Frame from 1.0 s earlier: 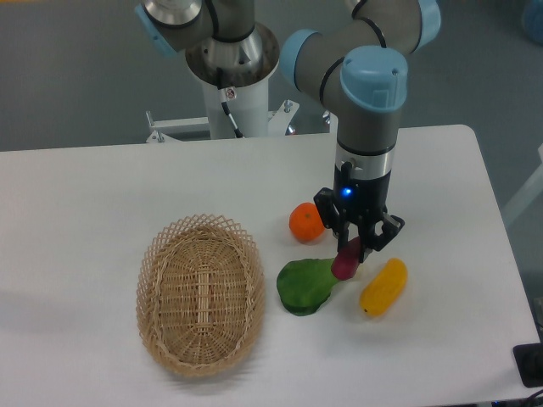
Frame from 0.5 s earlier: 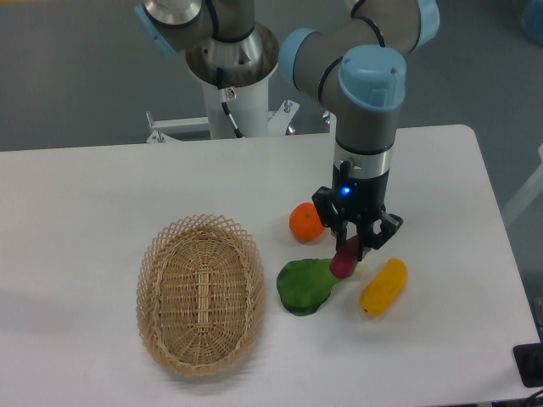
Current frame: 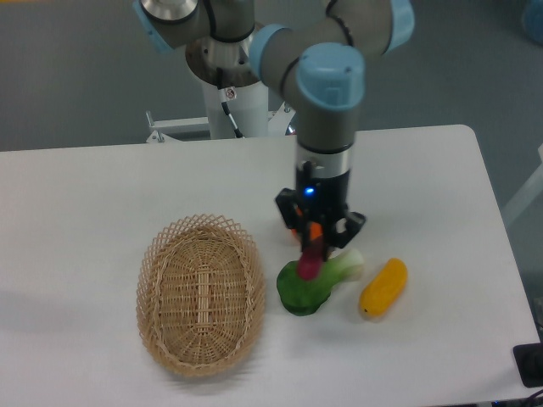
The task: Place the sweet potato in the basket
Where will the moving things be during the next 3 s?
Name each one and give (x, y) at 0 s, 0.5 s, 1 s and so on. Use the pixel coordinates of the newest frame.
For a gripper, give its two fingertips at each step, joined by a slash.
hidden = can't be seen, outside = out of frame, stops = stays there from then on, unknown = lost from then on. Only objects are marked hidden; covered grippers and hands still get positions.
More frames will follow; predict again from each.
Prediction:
purple sweet potato: (311, 259) (239, 274) (197, 286) (199, 285) (199, 286) (200, 290) (200, 294)
gripper: (322, 254)/(315, 251) (241, 271)/(234, 268) (202, 286)/(196, 282) (203, 285)/(197, 280) (208, 289)/(192, 278) (223, 306)/(186, 281) (310, 295)/(263, 276)

